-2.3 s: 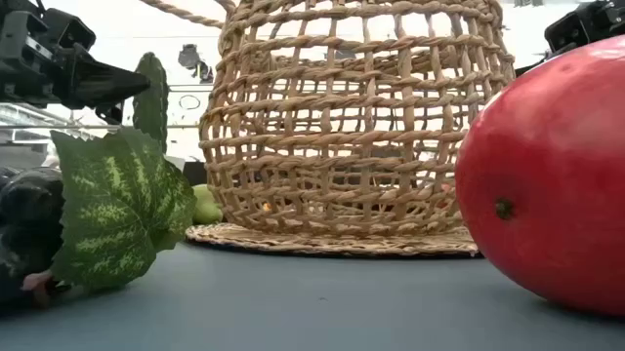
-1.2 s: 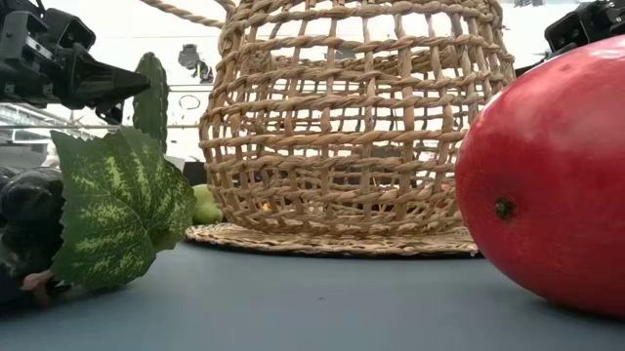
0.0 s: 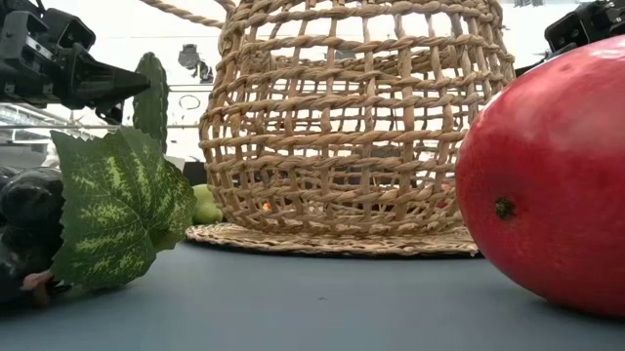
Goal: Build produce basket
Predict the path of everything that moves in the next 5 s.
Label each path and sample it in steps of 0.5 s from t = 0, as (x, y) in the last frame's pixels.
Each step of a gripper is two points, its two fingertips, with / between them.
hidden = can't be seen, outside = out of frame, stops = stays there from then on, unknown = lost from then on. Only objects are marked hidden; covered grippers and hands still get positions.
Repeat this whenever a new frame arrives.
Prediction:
robot's left gripper: (149, 82)/(147, 79) (149, 81)/(147, 79) (149, 81)/(147, 79) (149, 81)/(147, 79) (149, 81)/(147, 79) (149, 81)/(147, 79) (150, 82)/(148, 80) (141, 55)/(138, 52) outside outside outside
robot's right gripper: (496, 101)/(496, 101) (496, 101)/(496, 101) (496, 101)/(496, 101) (496, 101)/(496, 101) (497, 58)/(497, 58) (494, 1)/(494, 1) outside outside outside outside (519, 11)/(519, 11)

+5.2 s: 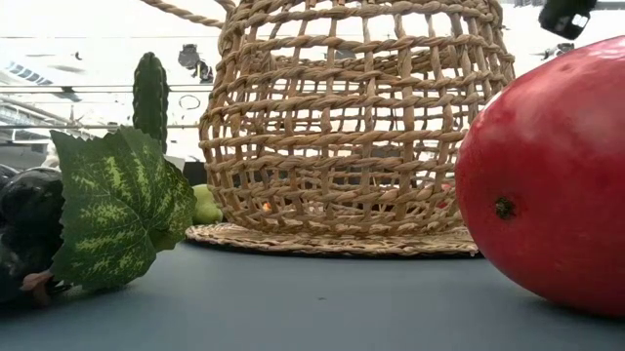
robot's right gripper: (546, 25)/(546, 25) (610, 36)/(610, 36) outside outside outside outside outside outside outside outside outside

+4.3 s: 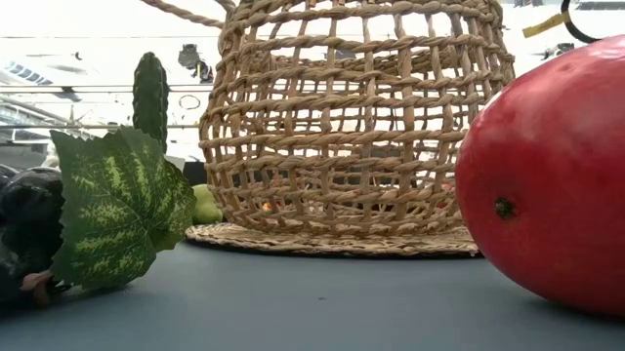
small red tomato: hidden (617, 39) (601, 6) hidden hidden hidden hidden hidden hidden hidden hidden

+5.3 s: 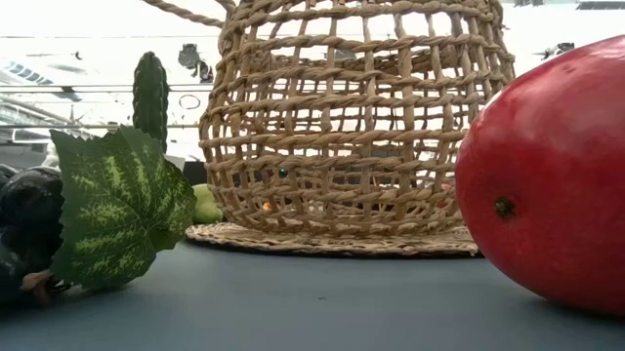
robot's left gripper: outside outside outside outside outside outside outside outside outside (374, 41)/(386, 34) (385, 81)/(392, 82)

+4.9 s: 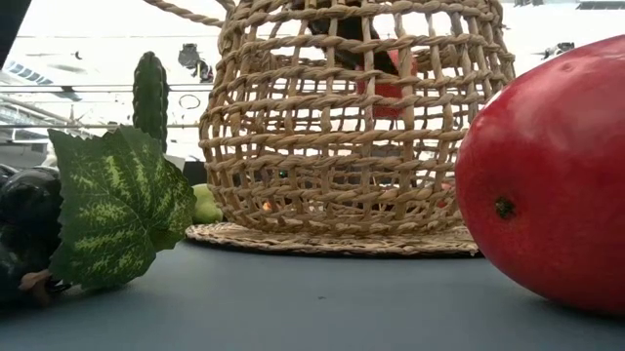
small red tomato: (387, 85) (383, 96) (378, 112) (370, 134) (350, 190) stops
robot's left gripper: (384, 78)/(391, 77) (383, 89)/(389, 86) (379, 112)/(385, 111) (368, 125)/(375, 125) (363, 142)/(370, 144) (372, 48)/(379, 33) outside outside outside outside outside

